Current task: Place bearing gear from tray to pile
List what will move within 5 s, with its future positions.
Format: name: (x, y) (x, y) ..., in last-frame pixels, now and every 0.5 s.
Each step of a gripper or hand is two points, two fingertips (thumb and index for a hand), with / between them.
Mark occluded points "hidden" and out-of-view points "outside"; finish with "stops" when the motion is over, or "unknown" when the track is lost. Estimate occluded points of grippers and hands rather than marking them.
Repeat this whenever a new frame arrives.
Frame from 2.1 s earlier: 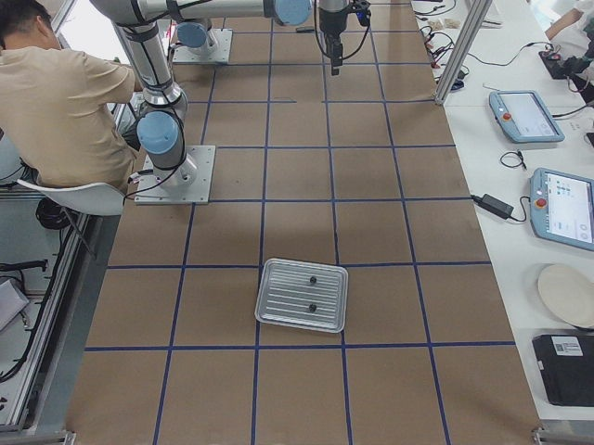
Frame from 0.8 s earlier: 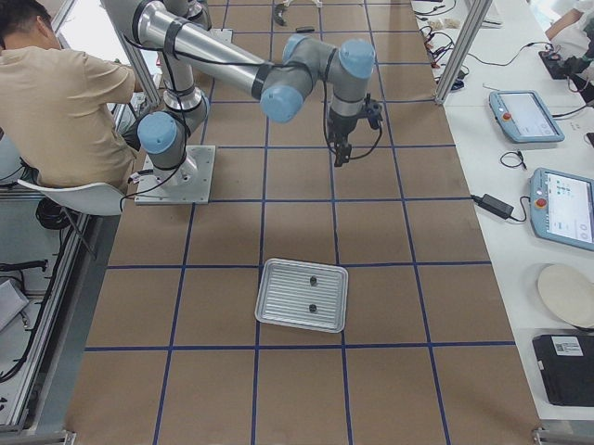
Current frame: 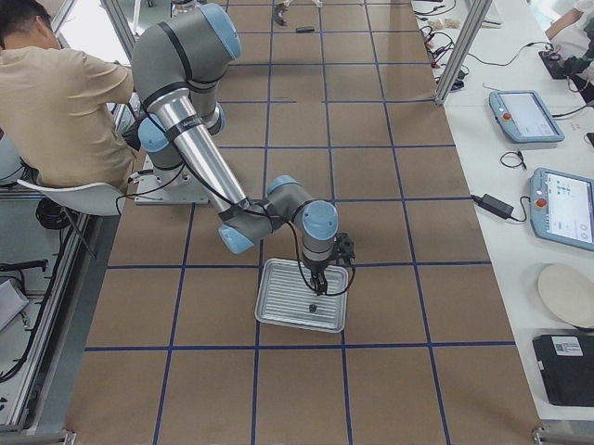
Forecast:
small black bearing gear: (313, 280) hidden hidden hidden (323, 274) (336, 197) (336, 141) (323, 109) (314, 104) (307, 100) hidden
robot's left gripper: outside outside/(304, 1) outside/(304, 1) outside/(304, 2) outside/(304, 1) outside/(304, 2) outside/(304, 2) outside/(305, 2) outside/(307, 5) outside/(310, 10) (311, 13)/(310, 25)
robot's right gripper: (311, 265)/(318, 292) (312, 273)/(319, 297) (312, 276)/(318, 295) (312, 280)/(314, 288) (320, 271)/(322, 278) (342, 197)/(344, 203) (332, 124)/(333, 129) (314, 86)/(314, 90) (306, 80)/(305, 84) (324, 86)/(324, 100) (342, 121)/(347, 140)

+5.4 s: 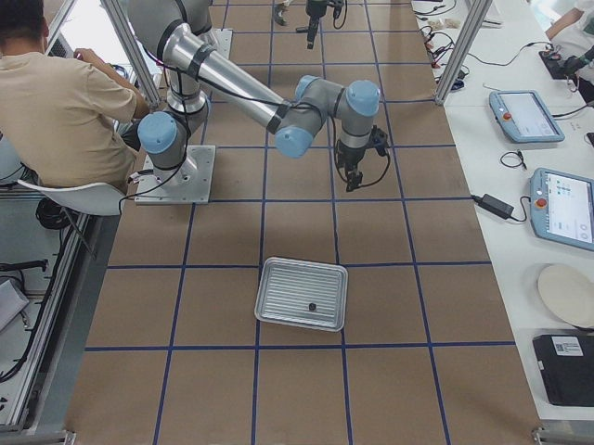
small black bearing gear: (313, 307) (313, 307) hidden hidden hidden (318, 281) (312, 216) (305, 152) (299, 103) (295, 96) (291, 92)
hand on the left: (78, 57)/(74, 51) (81, 56)/(78, 48) (89, 53)/(87, 43) (89, 48)/(86, 36) (81, 42)/(76, 28) (75, 38)/(67, 24) (70, 40)/(63, 28) (66, 42)/(59, 32) (67, 45)/(60, 36) (81, 50)/(76, 41) (91, 53)/(88, 45)
robot's left gripper: (311, 38)/(308, 50) (312, 71)/(307, 83) (311, 89)/(305, 100) (308, 96)/(303, 105) (307, 99)/(304, 103) (310, 94)/(308, 97) (324, 59)/(322, 62) (327, 27)/(326, 30) (321, 10)/(320, 12) (310, 7)/(310, 9) (304, 17)/(303, 19)
robot's right gripper: (340, 171)/(349, 193) (321, 248)/(330, 274) (309, 286)/(318, 314) (307, 293)/(315, 318) (310, 302)/(312, 310) (321, 278)/(324, 285) (329, 197)/(331, 202) (313, 134)/(313, 139) (297, 93)/(297, 98) (293, 84)/(292, 89) (301, 80)/(299, 93)

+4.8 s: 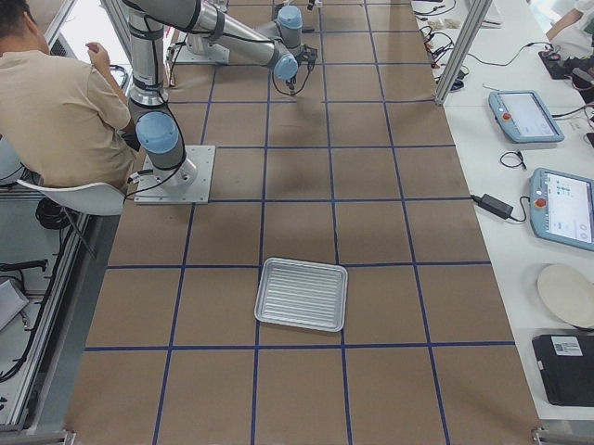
hand on the left: (90, 53)/(86, 44) (93, 54)/(90, 45) (96, 56)/(93, 46) (91, 57)/(88, 49) (85, 58)/(82, 52) (82, 60)/(79, 55) (83, 61)/(80, 56) (84, 62)/(82, 58) (86, 63)/(84, 59) (88, 64)/(86, 60) (97, 70)/(94, 66)
robot's left gripper: (306, 13)/(305, 15) (303, 19)/(302, 21) (301, 12)/(299, 19) (313, 11)/(310, 22) (322, 27)/(319, 38) (313, 55)/(309, 67) (301, 69)/(296, 82) (293, 77)/(289, 89) (291, 83)/(287, 92) (290, 86)/(287, 95) (289, 91)/(288, 94)
robot's right gripper: (295, 81)/(293, 90) (318, 86)/(319, 102) (326, 82)/(331, 97) (316, 67)/(319, 84) (312, 66)/(316, 84) (310, 64)/(313, 82) (312, 64)/(315, 80) (311, 64)/(315, 80) (310, 65)/(314, 82) stops

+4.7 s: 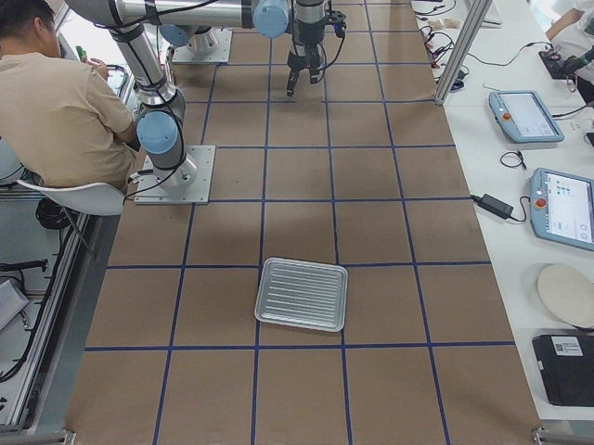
robot's left gripper: (290, 88)/(287, 96) (290, 89)/(289, 92) (307, 64)/(306, 66) (316, 19)/(316, 21) (308, 7)/(308, 9) (305, 8)/(305, 9) (303, 12)/(303, 13) (301, 13)/(301, 14) stops
robot's right gripper: (310, 66)/(313, 83) (309, 68)/(313, 85) (309, 68)/(313, 85) (309, 68)/(312, 85) (309, 68)/(312, 85) (309, 68)/(312, 85) (310, 66)/(314, 83) (312, 66)/(314, 84) (311, 66)/(314, 84) (315, 63)/(319, 81) (323, 62)/(327, 79)

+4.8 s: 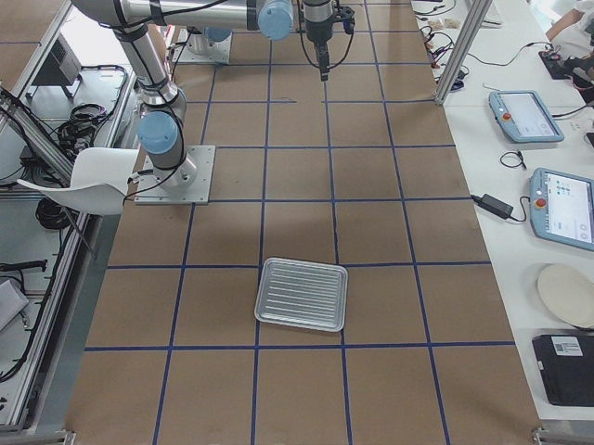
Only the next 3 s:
robot's left gripper: (299, 16)/(299, 17) (305, 6)/(304, 11) outside outside outside/(308, 3) outside/(301, 0) outside

